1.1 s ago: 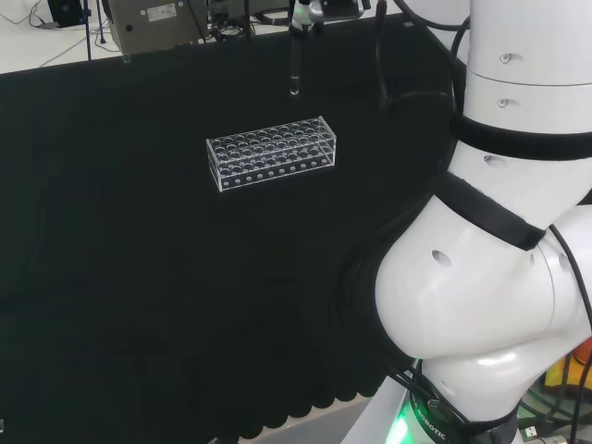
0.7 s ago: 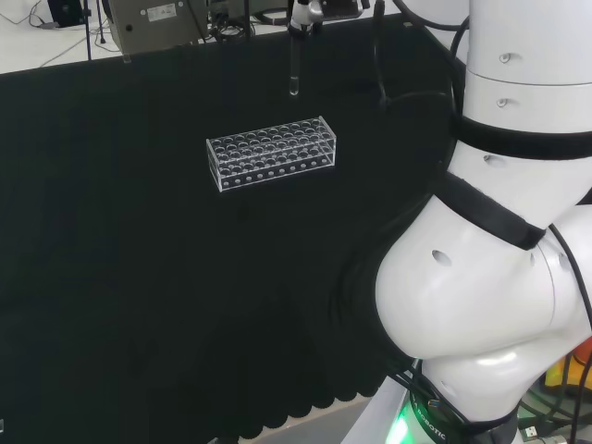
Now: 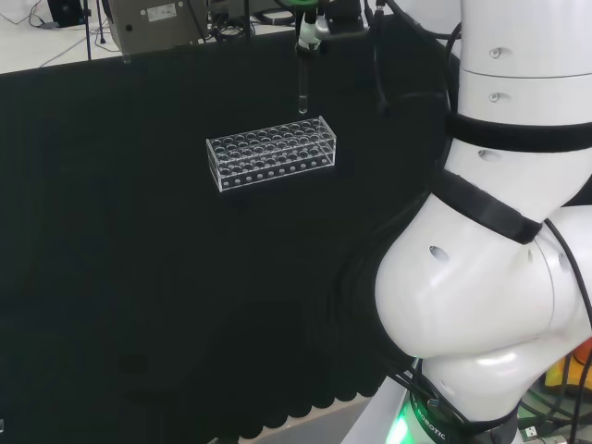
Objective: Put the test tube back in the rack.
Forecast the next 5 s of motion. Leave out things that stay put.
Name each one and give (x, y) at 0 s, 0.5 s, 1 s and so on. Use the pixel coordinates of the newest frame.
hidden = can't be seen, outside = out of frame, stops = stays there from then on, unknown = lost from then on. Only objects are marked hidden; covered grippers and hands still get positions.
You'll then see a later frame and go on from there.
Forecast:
clear glass test tube: (303, 80) (305, 92) (304, 102) (304, 108) (305, 109) (305, 111) (304, 120) (303, 131) (303, 137) stops
robot's hand: (313, 50) (314, 64) (314, 75) (314, 82) (315, 83) (315, 84) (314, 95) (311, 105) (309, 115) (308, 118) (303, 113)

